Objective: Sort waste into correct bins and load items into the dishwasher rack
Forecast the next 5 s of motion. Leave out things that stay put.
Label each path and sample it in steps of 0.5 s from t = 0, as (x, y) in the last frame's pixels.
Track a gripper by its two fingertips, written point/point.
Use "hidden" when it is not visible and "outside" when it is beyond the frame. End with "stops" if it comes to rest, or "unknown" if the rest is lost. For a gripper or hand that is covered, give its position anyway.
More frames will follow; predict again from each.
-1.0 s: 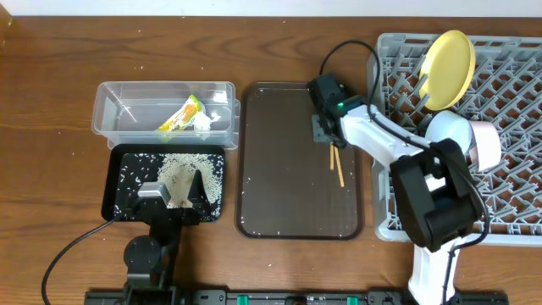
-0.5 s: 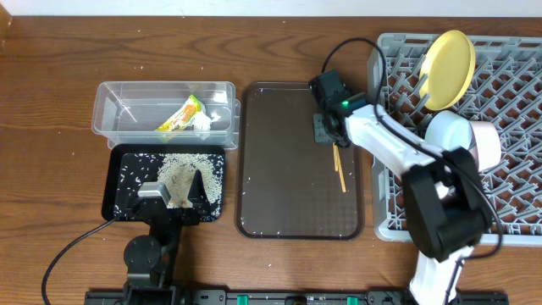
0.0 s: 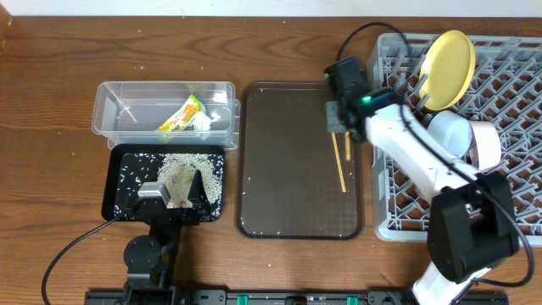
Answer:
wooden chopstick: (346, 109) (361, 117) (377, 124) (386, 129) stops
wooden chopstick: (335, 144) (335, 144) (335, 144) (348, 139) (380, 128) (392, 130) (388, 135) stops
robot's right gripper: (348, 115)/(348, 115) (389, 109)/(393, 109) (324, 125)/(340, 119) (333, 142)/(333, 142) (378, 97)/(378, 97) (376, 111)/(393, 111) (333, 147)/(377, 120) (367, 181)/(417, 151) (355, 166)/(399, 143) (352, 193)/(394, 168) (349, 197)/(388, 173)

